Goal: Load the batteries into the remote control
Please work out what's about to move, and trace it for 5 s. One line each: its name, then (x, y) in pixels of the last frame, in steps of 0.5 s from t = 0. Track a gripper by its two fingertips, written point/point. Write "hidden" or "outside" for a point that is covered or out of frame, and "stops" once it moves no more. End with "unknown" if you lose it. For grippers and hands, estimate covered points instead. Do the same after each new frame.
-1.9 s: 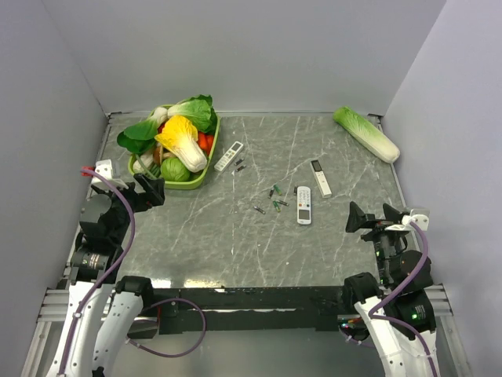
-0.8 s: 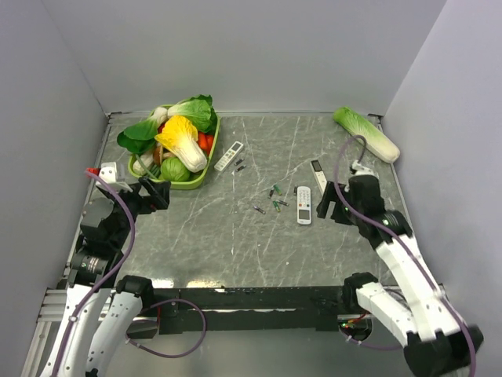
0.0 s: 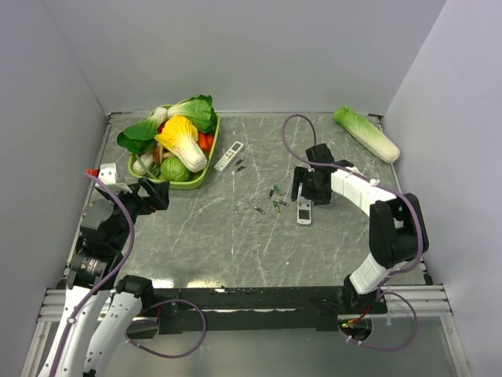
white remote control with display: (304, 205) (304, 205) (302, 200) (287, 195) (272, 193) (268, 195) (266, 196) (266, 198) (262, 199) (257, 200) (253, 201)
robot's left gripper: (139, 184)/(167, 181) (140, 184)/(167, 182) (152, 184)/(179, 187) (173, 178)/(194, 187) (207, 185)/(218, 198) (248, 200)/(257, 213) (266, 206)/(272, 219) (269, 213)/(272, 220) (240, 202)/(251, 207) (239, 213)/(250, 221) (240, 210)/(251, 219)
robot's right gripper: (293, 200)/(313, 204) (297, 207)/(312, 209) (301, 207)/(314, 208) (278, 193)/(288, 190) (266, 195)/(272, 188) (263, 199)/(265, 190) (261, 202)/(263, 193) (260, 204)/(262, 196) (271, 187)/(286, 178) (260, 192)/(279, 191) (254, 194)/(268, 194)

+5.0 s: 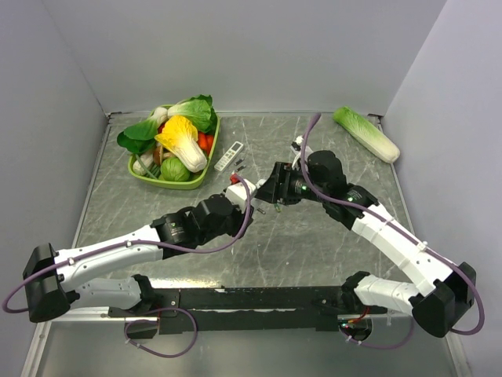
white remote control with display: (253, 201) (256, 202) (261, 201) (256, 208) (252, 214) (250, 214) (250, 213) (243, 205) (229, 195) (220, 190) (217, 189)
white battery cover: hidden hidden (265, 195) (259, 202) (254, 209) (252, 207) (251, 207) (245, 199) (230, 189) (222, 183) (219, 183)
robot's left gripper: (240, 210)/(251, 219) (239, 211)/(253, 222) (218, 192)/(238, 203) (233, 197)/(241, 217) (248, 214)/(248, 240) (256, 221)/(256, 233) (256, 224)/(257, 229) (250, 222)/(251, 226) (233, 209)/(236, 211) (222, 203)/(226, 206) (218, 205)/(223, 208)
robot's right gripper: (254, 194)/(268, 194) (257, 194)/(260, 195) (267, 192)/(271, 191) (266, 206)/(267, 200) (255, 211)/(253, 205) (254, 210)/(253, 204) (253, 207)/(252, 199) (253, 215)/(252, 195) (256, 213)/(261, 185) (234, 205)/(241, 176) (224, 194)/(232, 169)

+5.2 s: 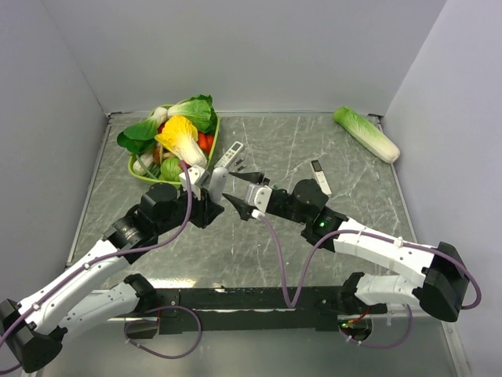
white remote control with display: (217, 189) (217, 190) (216, 191) (216, 191) (215, 193) (217, 195) (218, 194) (217, 194) (214, 195) (209, 193) (202, 194)
white battery cover: (218, 183) (218, 184) (218, 185) (217, 185) (217, 187) (219, 189) (220, 189) (236, 200) (258, 216) (268, 224) (270, 225)
robot's left gripper: (218, 205)/(222, 207) (220, 206)/(224, 209) (219, 206)/(223, 209) (218, 208)/(222, 210) (217, 210)/(221, 213) (218, 212)/(222, 214) (218, 212)/(222, 214) (218, 216)/(223, 217) (218, 214)/(222, 215) (212, 210)/(217, 211) (206, 206)/(211, 207)
robot's right gripper: (222, 193)/(228, 173) (218, 190)/(224, 173) (218, 190)/(222, 177) (218, 190)/(222, 177) (220, 184)/(220, 184) (223, 184)/(223, 184) (225, 185)/(225, 185) (236, 190)/(236, 190) (261, 220)/(261, 220) (272, 229)/(282, 223) (267, 225)/(278, 219)

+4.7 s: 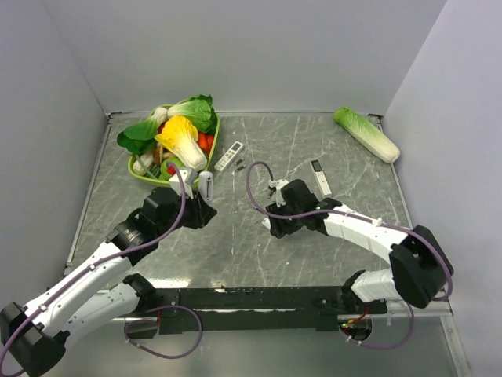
white remote control with display: (206, 192) (199, 195) (206, 205) (213, 215) (215, 215) (216, 216) (216, 216) (217, 216) (214, 214) (211, 210) (210, 208)
small black battery: (260, 210) (260, 210) hidden hidden (260, 210) (260, 210) (260, 210) (259, 211) hidden (240, 199) (231, 197)
robot's left gripper: (210, 209)/(214, 210) (208, 211)/(212, 211) (218, 224)/(221, 226) (223, 225)/(226, 229) (224, 224)/(226, 227) (225, 226)/(227, 229) (225, 226)/(228, 229) (225, 226)/(228, 230) (224, 224)/(227, 227) (223, 220)/(226, 223) (224, 219)/(227, 221)
robot's right gripper: (271, 233)/(282, 227) (261, 217)/(273, 210) (253, 212)/(272, 201) (256, 205)/(272, 195) (254, 203)/(260, 199) (252, 206)/(257, 203) (254, 210)/(258, 207) (256, 209)/(256, 209) (257, 204)/(257, 204) (246, 194)/(246, 194) (231, 191)/(231, 191)

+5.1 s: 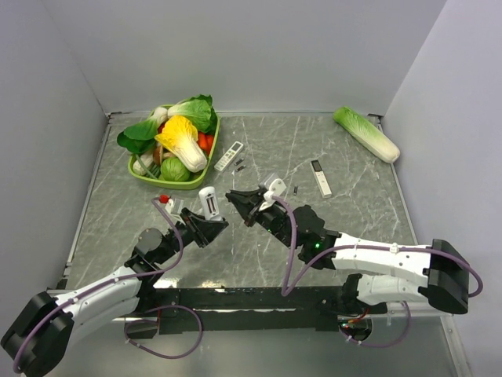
small black battery: (228, 196) (220, 200) (214, 203) (211, 204) (209, 205) (207, 206) (207, 206) hidden hidden hidden hidden
robot's right gripper: (227, 192)/(227, 192) (219, 197)/(219, 197) (215, 200)/(215, 200) (213, 199)/(213, 199) (210, 200)/(210, 200) (209, 200)/(209, 200) (209, 200)/(211, 200) (208, 201)/(212, 200) stops

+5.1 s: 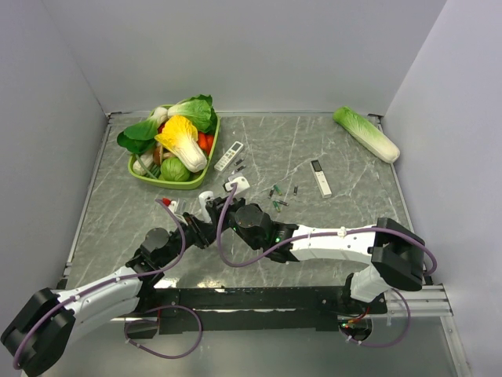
white remote control with display: (209, 210) (209, 210) (209, 211) (217, 213) (225, 212) (229, 214) (230, 215) (231, 215) (226, 211) (224, 209) (222, 207)
small black battery: hidden hidden (209, 207) (216, 209) (224, 209) (228, 211) (230, 211) (230, 212) (225, 208) (224, 206) (221, 204)
robot's left gripper: (222, 224)/(225, 225) (222, 224)/(225, 225) (222, 225)/(225, 226) (228, 227)/(231, 228) (236, 228)/(238, 229) (239, 230)/(241, 232) (240, 231)/(242, 233) (241, 232)/(242, 233) (236, 226)/(238, 228) stops
robot's right gripper: (207, 205)/(215, 200) (207, 207)/(219, 201) (204, 212)/(222, 198) (225, 213)/(235, 190) (233, 213)/(237, 197) (232, 212)/(233, 201) (232, 207)/(233, 202) (230, 206)/(230, 204) (228, 200)/(228, 199) (226, 201)/(227, 197) (222, 203)/(225, 193)

